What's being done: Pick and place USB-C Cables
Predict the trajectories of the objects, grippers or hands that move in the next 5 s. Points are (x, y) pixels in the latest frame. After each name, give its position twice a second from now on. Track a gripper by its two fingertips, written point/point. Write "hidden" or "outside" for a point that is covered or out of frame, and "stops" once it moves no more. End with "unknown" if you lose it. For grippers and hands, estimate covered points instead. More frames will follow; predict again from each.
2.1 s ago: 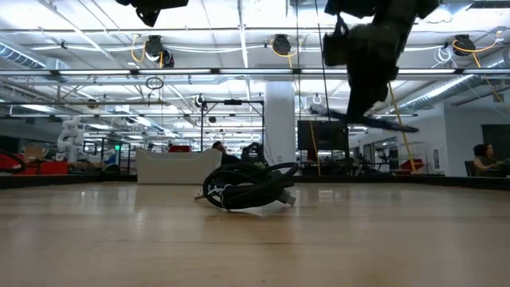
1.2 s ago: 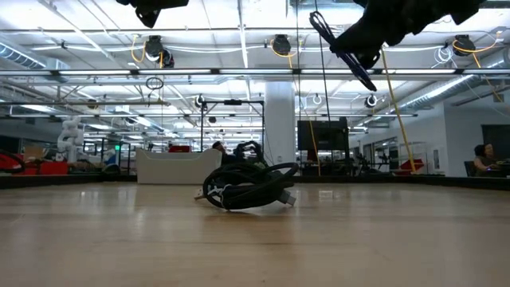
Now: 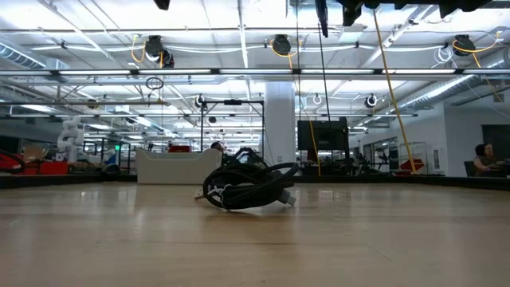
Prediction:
thin dark bundled USB-C cable: (322, 10) (315, 9) (311, 7) (308, 7) (306, 9) (307, 8) (312, 7) (312, 10) (285, 7) (226, 4) (166, 5)
robot's left gripper: outside outside (274, 5)/outside (307, 11)/outside (322, 5)/outside outside outside outside outside outside outside

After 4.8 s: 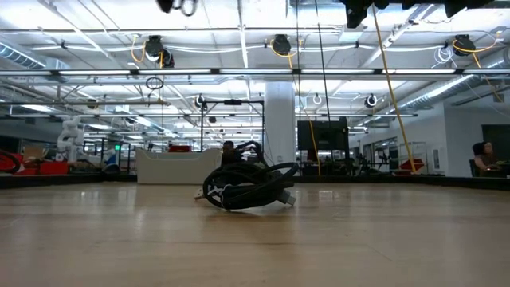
thin dark bundled USB-C cable: (185, 4) (139, 6) (137, 16) (166, 40) (178, 81) (181, 109) (183, 132) (182, 152) (181, 158) stops
robot's left gripper: outside outside (151, 3)/(151, 3) (177, 42)/(178, 41) (187, 91)/(187, 91) (188, 107)/(189, 107) (183, 137)/(183, 137) (183, 158)/(183, 158) (185, 164)/(186, 164) stops

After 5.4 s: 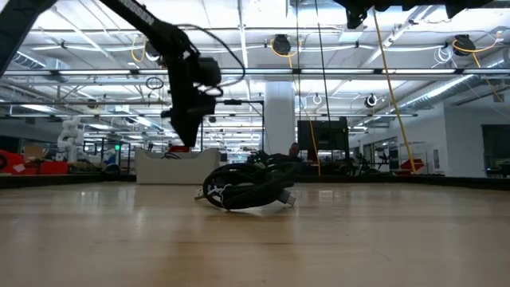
thick black coiled USB-C cable: (248, 187) (248, 187) (248, 187) (248, 187) (248, 187) (248, 187) (248, 187) (248, 187) (248, 187) (248, 187) (247, 172)
robot's left gripper: (188, 146)/(193, 147) (211, 97)/(215, 95) (213, 19)/(213, 12) (201, 3)/outside outside outside (216, 5)/outside (242, 49)/(239, 28) (264, 108)/(263, 94) (246, 150)/(242, 152) (257, 176)/(256, 183)
robot's right gripper: outside outside/(324, 4) outside outside outside outside outside/(333, 9) (347, 18)/(341, 27) (351, 27)/(345, 36) (352, 30)/(346, 38) (353, 32)/(348, 40)

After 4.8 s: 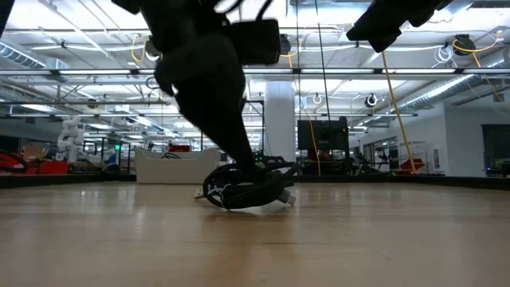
thick black coiled USB-C cable: (248, 187) (245, 150) (243, 113) (241, 77) (215, 27) (182, 6) (151, 7) (119, 4) (110, 3) (132, 18) (159, 36)
robot's left gripper: (253, 160)/(252, 164) (254, 192)/(251, 206) (252, 187)/(250, 191) (249, 100)/(248, 99) (229, 45)/(228, 42) (201, 16)/(201, 14) outside outside outside (162, 7)/(164, 5) (186, 35)/(188, 34)
robot's right gripper: (352, 30)/(346, 38) (354, 33)/(349, 42) (356, 36)/(350, 45) (354, 34)/(349, 43) (344, 19)/(339, 28) (344, 21)/(340, 30) (347, 31)/(342, 39) (346, 28)/(341, 36) (342, 21)/(337, 30) (338, 11)/(333, 20) (338, 11)/(333, 20)

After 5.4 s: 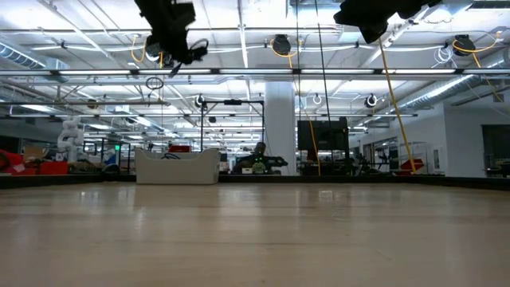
thick black coiled USB-C cable: (180, 51) (185, 107) (188, 141) (186, 158) stops
robot's left gripper: (188, 62)/(190, 62) (183, 112)/(185, 112) (185, 143)/(187, 144) (188, 152)/(192, 153) (192, 135)/(199, 137) (218, 72)/(220, 70) (192, 27)/(192, 27) (173, 22)/(173, 22) (171, 38)/(171, 38) (171, 39)/(170, 39) (165, 65)/(164, 64)
robot's right gripper: (338, 11)/(333, 20) (339, 13)/(334, 22) (342, 20)/(337, 28) (344, 23)/(339, 32) (344, 23)/(339, 32) (350, 14)/(343, 24) (356, 1)/(355, 2) (366, 23)/(366, 24) (392, 29)/(392, 29) (388, 63)/(388, 63) (387, 84)/(387, 84)

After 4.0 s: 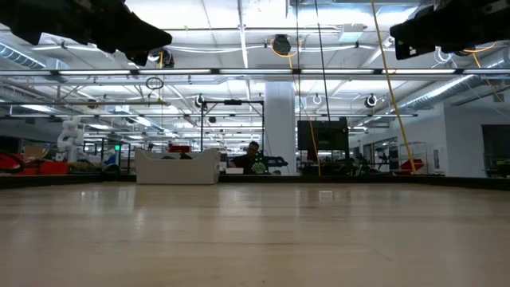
robot's left gripper: (171, 38)/(171, 38) (171, 39)/(170, 39) (165, 65)/(164, 64) (149, 85)/(148, 84) (145, 87)/(145, 87) (147, 77)/(147, 77) (147, 74)/(147, 74) (147, 71)/(147, 71) (148, 68)/(147, 68) (142, 71)/(142, 70) (132, 55)/(131, 55)
robot's right gripper: (392, 29)/(392, 29) (388, 63)/(388, 63) (387, 84)/(387, 84) (390, 84)/(390, 84) (387, 88)/(387, 88) (386, 79)/(386, 79) (392, 80)/(392, 80) (394, 86)/(394, 86) stops

